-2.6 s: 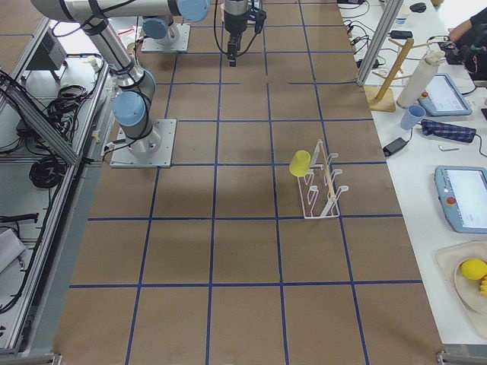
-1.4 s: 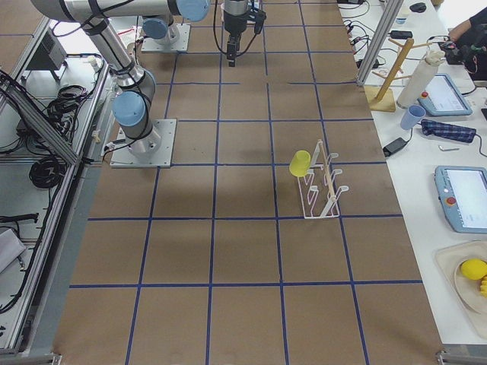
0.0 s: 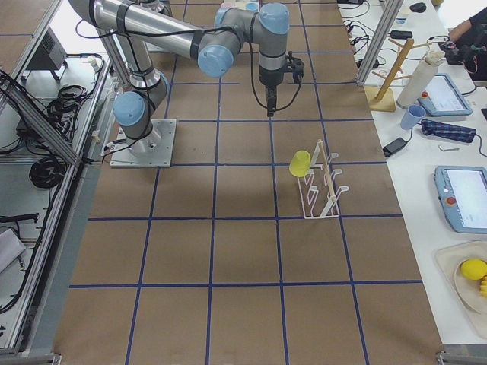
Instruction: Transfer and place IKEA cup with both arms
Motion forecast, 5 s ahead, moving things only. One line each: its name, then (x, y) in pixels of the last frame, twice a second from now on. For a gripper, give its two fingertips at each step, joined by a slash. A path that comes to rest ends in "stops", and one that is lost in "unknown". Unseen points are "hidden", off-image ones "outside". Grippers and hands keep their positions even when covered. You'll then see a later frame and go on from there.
yellow cup: (300, 163) (300, 163) (300, 163) (300, 163) (300, 163) (300, 163) (299, 163) (299, 162) (301, 158) (297, 141) (291, 117)
robot's right gripper: (268, 97)/(269, 115) (287, 119)/(292, 137) (296, 140)/(304, 158) (297, 146)/(304, 165) (298, 148)/(305, 166) (298, 149)/(306, 168) (298, 150)/(305, 168) (299, 154)/(304, 167) (301, 150)/(306, 163) (298, 142)/(304, 155) (291, 117)/(297, 128)

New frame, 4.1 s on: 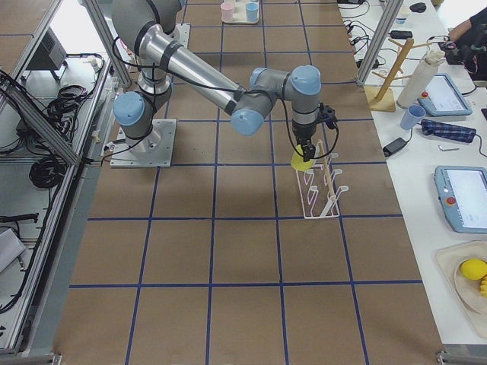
yellow cup: (302, 157) (295, 134) (289, 110) (275, 72) (264, 40) hidden hidden hidden hidden hidden hidden
robot's left gripper: outside outside outside outside outside (253, 4)/outside (254, 11)/outside (255, 11)/outside (254, 10)/outside (256, 9)/outside (258, 8)/outside
robot's right gripper: (301, 149)/(307, 161) (296, 138)/(302, 150) (290, 106)/(294, 117) (274, 63)/(274, 74) (264, 19)/(262, 34) outside/(260, 11) outside/(258, 2) stops

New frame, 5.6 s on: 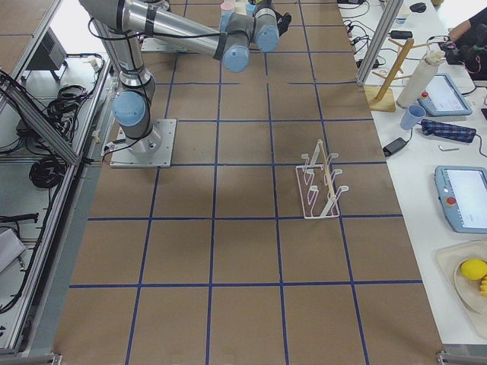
robot's left gripper: (259, 6)/outside (260, 0)/outside outside outside (252, 2)/(252, 1) (252, 9)/(252, 8) outside outside outside outside outside
robot's right gripper: outside/(259, 4) outside/(259, 4) outside/(259, 7) outside/(266, 13) (290, 24)/(274, 42) (275, 40)/(260, 59) (261, 51)/(247, 69) (247, 56)/(240, 72) (242, 62)/(237, 77) (242, 57)/(238, 73) (240, 57)/(236, 72)

